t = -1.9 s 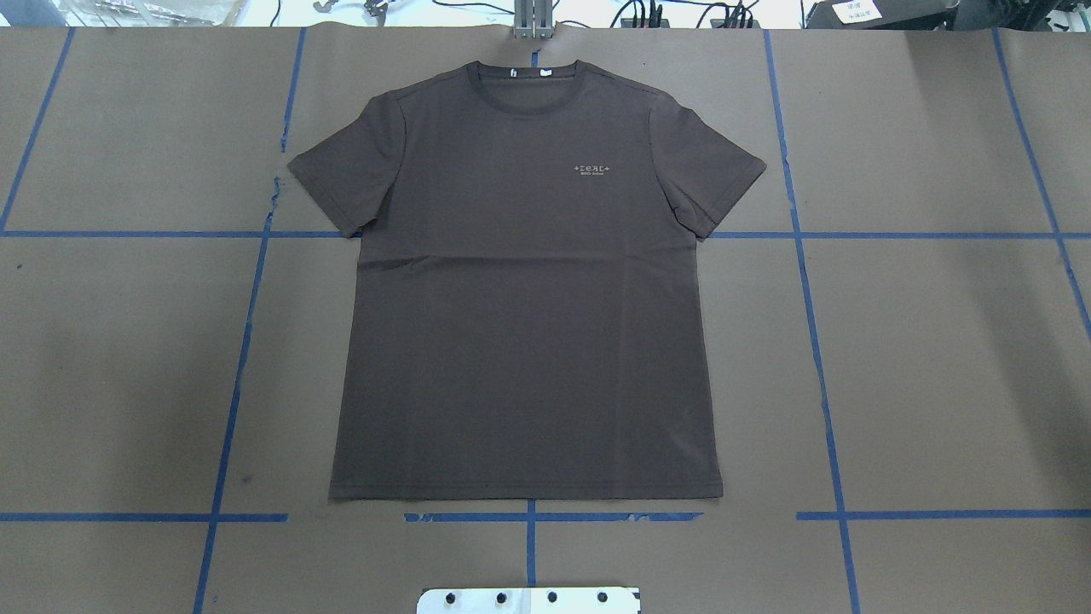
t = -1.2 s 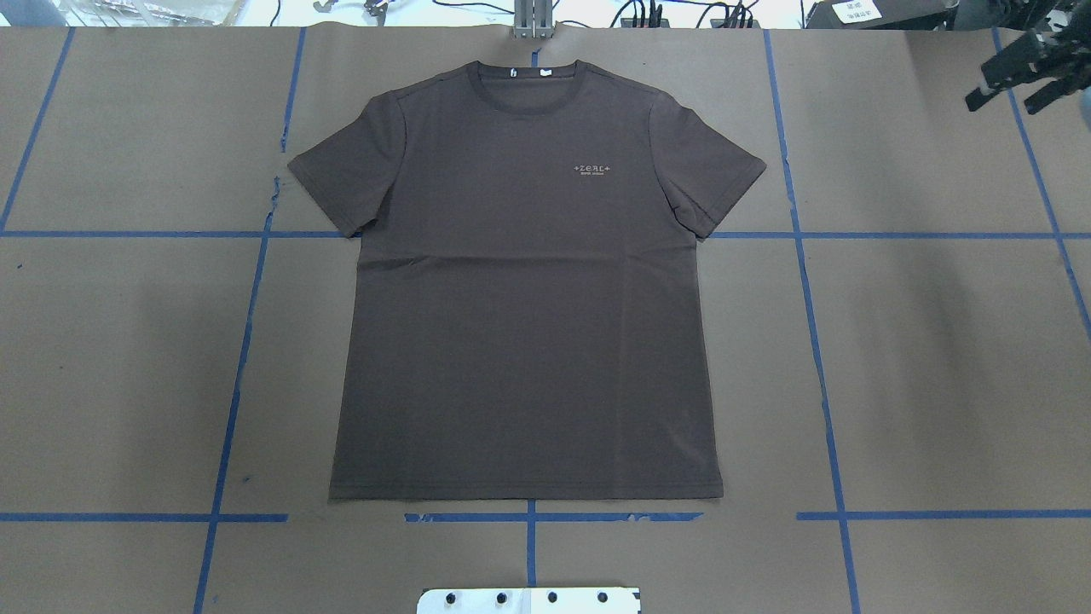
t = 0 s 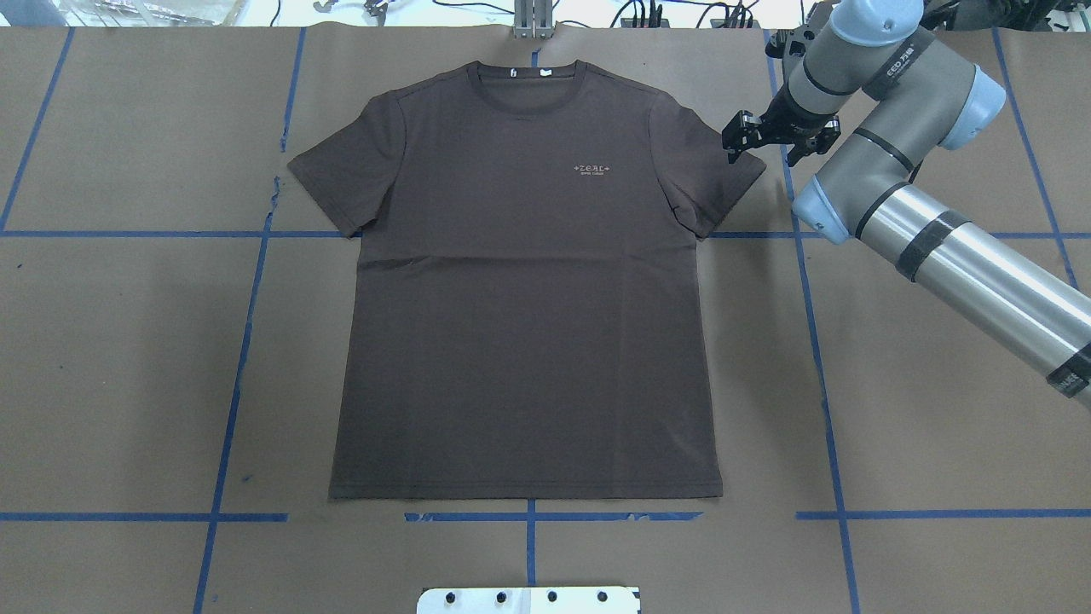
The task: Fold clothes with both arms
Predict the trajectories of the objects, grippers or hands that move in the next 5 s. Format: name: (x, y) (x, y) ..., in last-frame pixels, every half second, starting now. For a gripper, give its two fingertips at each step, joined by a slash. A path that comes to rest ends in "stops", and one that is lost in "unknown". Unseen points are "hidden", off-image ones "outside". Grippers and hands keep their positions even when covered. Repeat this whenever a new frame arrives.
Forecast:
robot's left gripper: outside outside outside outside outside outside outside outside (60, 103)/(122, 113) (220, 141)/(279, 141) (274, 167)/(329, 166)
robot's right gripper: (733, 161)/(787, 164) (732, 167)/(785, 169) (732, 174)/(781, 175) (741, 176)/(771, 176) (747, 169)/(748, 169) (691, 129)/(692, 129) (614, 126)/(615, 126) (590, 132)/(625, 126) (631, 137)/(691, 136) (755, 157)/(820, 157) (772, 159)/(836, 157)

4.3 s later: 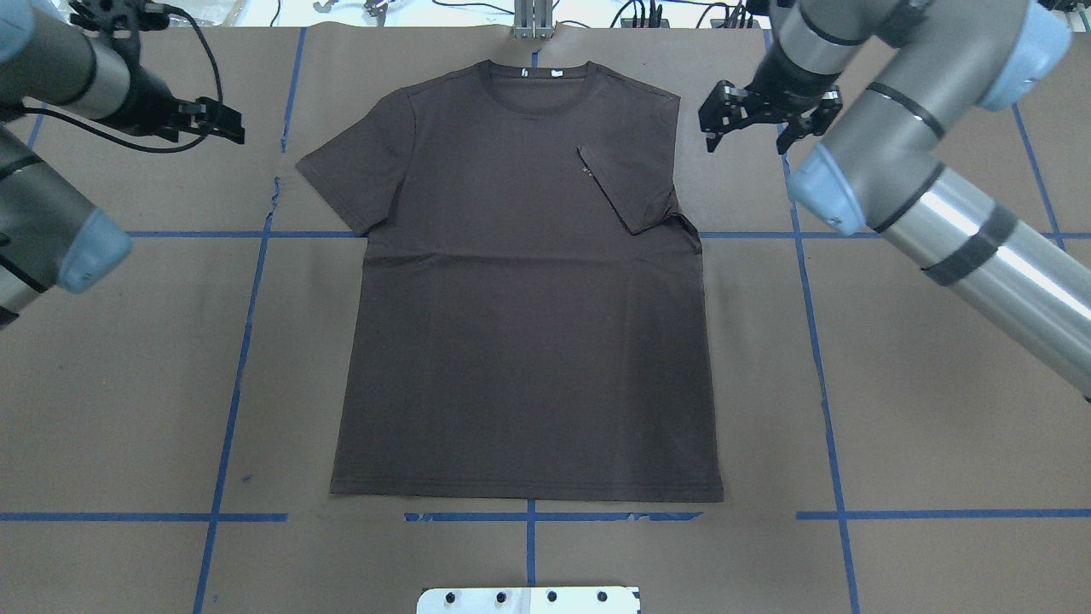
robot's left gripper: (176, 134)/(237, 136) (256, 155)/(312, 154) (283, 175)/(337, 173) (282, 173)/(332, 171) (290, 169)/(323, 168) (306, 166)/(317, 166) (325, 149)/(326, 149) (393, 125)/(395, 125) (452, 153)/(454, 153) (454, 160)/(484, 153) (410, 167)/(470, 158)
robot's right gripper: (707, 148)/(771, 150) (772, 159)/(836, 158) (770, 159)/(834, 157) (766, 163)/(830, 161) (764, 165)/(829, 164) (765, 166)/(829, 164) (767, 166)/(831, 164) (769, 161)/(833, 159) (778, 156)/(842, 155) (777, 156)/(841, 155) (784, 205)/(850, 206)

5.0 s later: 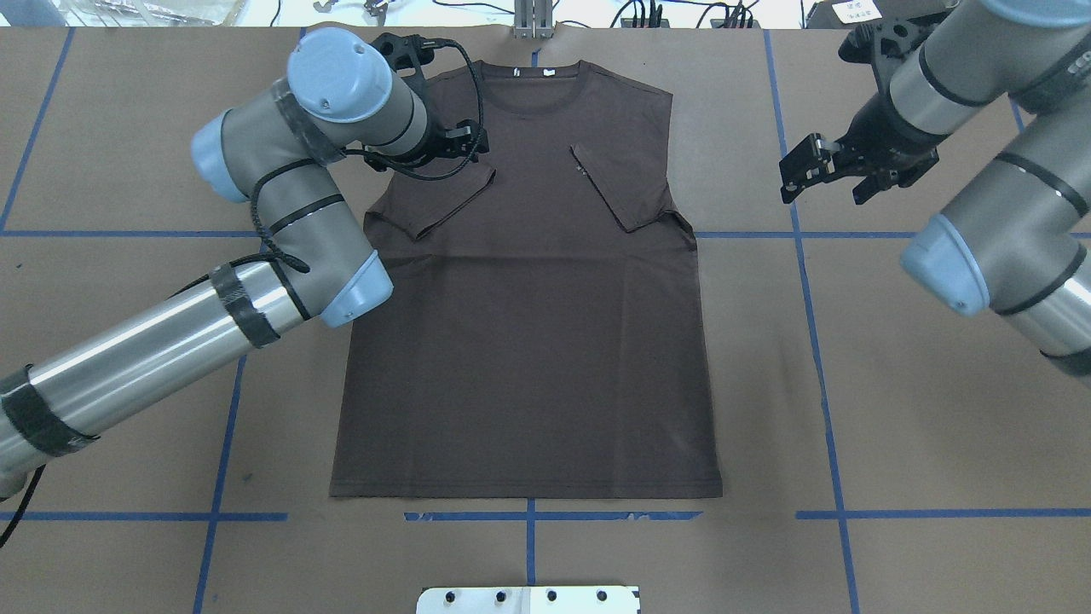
robot's left gripper: (412, 167)/(471, 157) (342, 178)/(408, 177) (325, 171)/(394, 172) (323, 166)/(392, 168) (322, 164)/(391, 166) (319, 162)/(388, 163) (318, 162)/(388, 163) (314, 167)/(383, 168) (293, 284)/(360, 267) (325, 440)/(387, 410) (305, 487)/(365, 456)
robot's right gripper: (784, 202)/(850, 203) (744, 361)/(812, 369) (708, 452)/(775, 460) (690, 474)/(752, 479) (688, 477)/(741, 481) (689, 480)/(740, 484) (705, 489)/(721, 490) (708, 489)/(709, 489) (704, 473)/(706, 473) (702, 459)/(704, 459) (701, 457)/(703, 458)

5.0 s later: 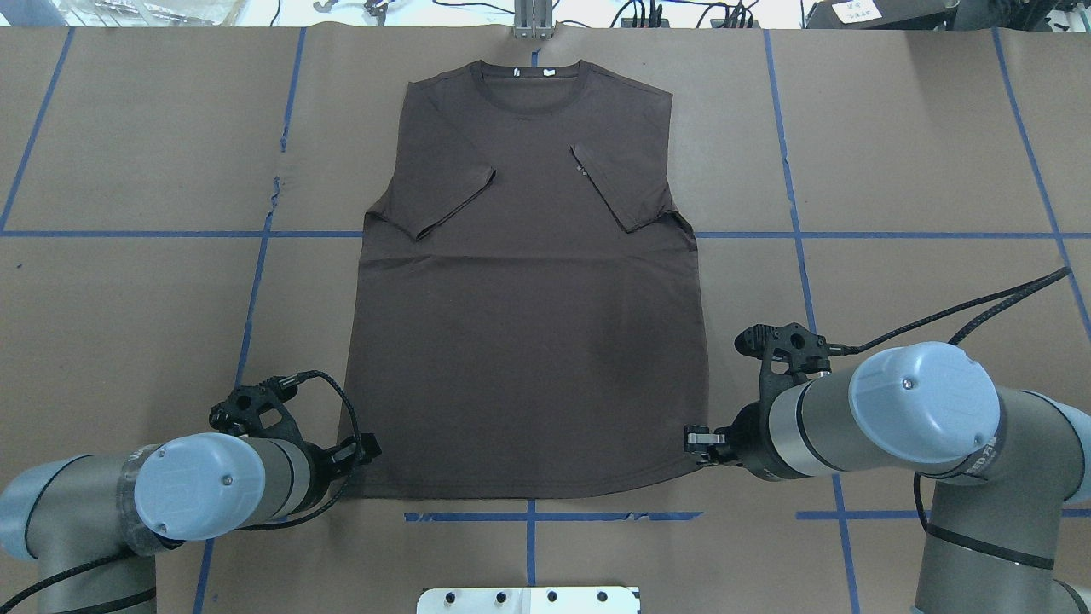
dark brown T-shirt: (528, 290) (528, 290) (528, 290) (528, 290) (528, 291) (530, 305) (536, 374) (534, 365) (533, 323) (532, 275) (528, 256)
robot's left gripper: (305, 487)/(365, 455) (309, 500)/(365, 471) (319, 502)/(362, 480) (328, 499)/(357, 484) (344, 491)/(346, 490) (341, 501)/(343, 500) (341, 584)/(343, 583) (342, 549)/(344, 548) (332, 395)/(334, 395) (338, 270)/(340, 270) (338, 190)/(340, 190)
robot's right gripper: (701, 457)/(703, 458) (701, 456)/(703, 456) (702, 454)/(703, 454) (704, 450)/(705, 450) (705, 450)/(706, 450) (718, 466)/(719, 466) (748, 547)/(750, 547) (736, 496)/(738, 496) (730, 328)/(731, 328) (716, 219)/(717, 219) (705, 162)/(706, 162)

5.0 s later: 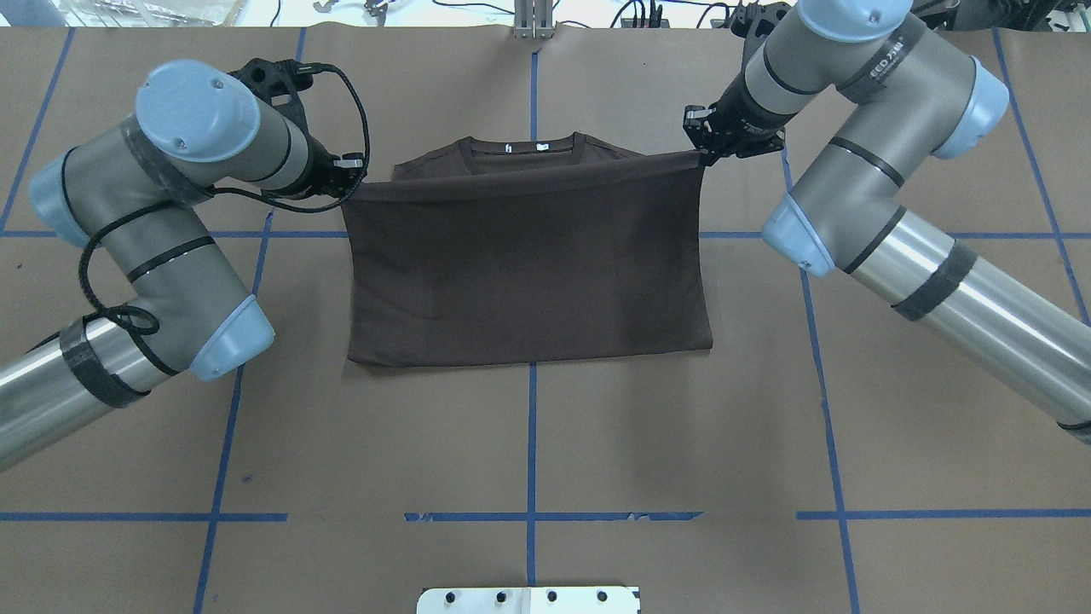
dark brown T-shirt: (528, 256) (527, 245) (527, 245) (527, 246) (527, 247) (527, 247) (527, 247) (530, 252) (578, 315) (613, 364) (628, 392)
robot's left gripper: (339, 191)/(340, 191) (341, 161)/(343, 160) (363, 148)/(365, 148) (349, 142)/(386, 134) (343, 133)/(403, 118) (347, 130)/(409, 113) (347, 129)/(409, 112) (348, 129)/(410, 112) (351, 127)/(412, 109) (355, 130)/(417, 111) (378, 234)/(438, 215)
robot's right gripper: (704, 163)/(706, 163) (697, 137)/(698, 137) (686, 133)/(687, 133) (665, 131)/(698, 138) (670, 215)/(727, 225) (678, 300)/(735, 307) (674, 325)/(713, 328) (696, 327)/(698, 327) (732, 416)/(733, 416) (766, 585)/(768, 585) (745, 527)/(791, 532)

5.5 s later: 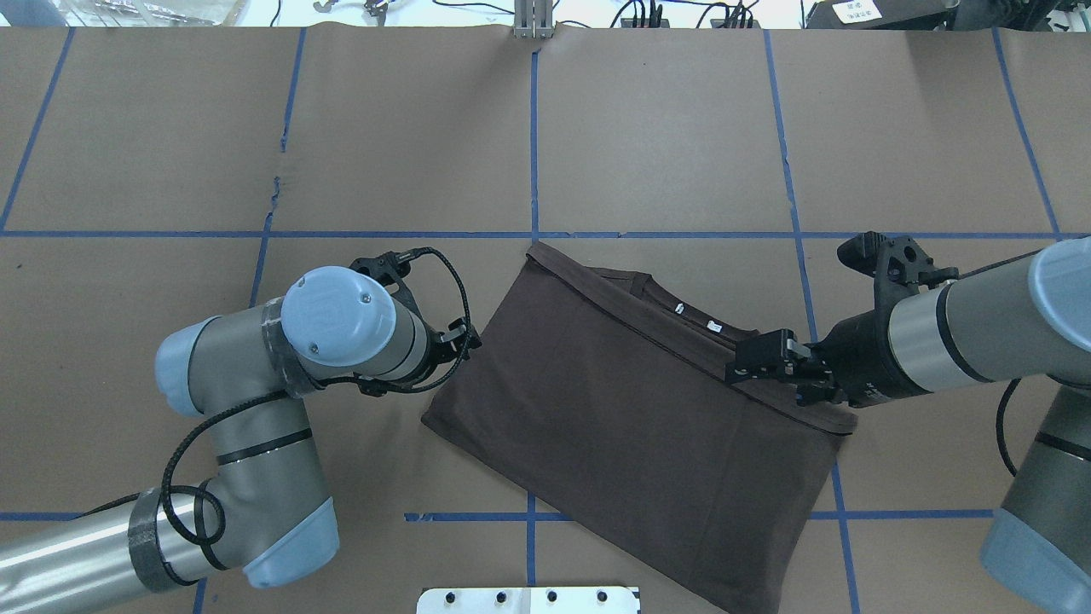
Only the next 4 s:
dark brown T-shirt: (644, 421) (645, 422) (645, 424) (646, 425) (627, 415) (567, 373) (521, 323) (516, 304) (516, 302)
robot's left gripper: (410, 378)/(462, 353) (408, 435)/(460, 409) (418, 440)/(456, 420) (438, 430)/(440, 429) (427, 396)/(428, 395) (378, 292)/(379, 291) (393, 189)/(395, 188) (429, 148)/(436, 146) (378, 107)/(419, 97)
robot's right gripper: (729, 377)/(794, 398) (724, 349)/(789, 372) stops

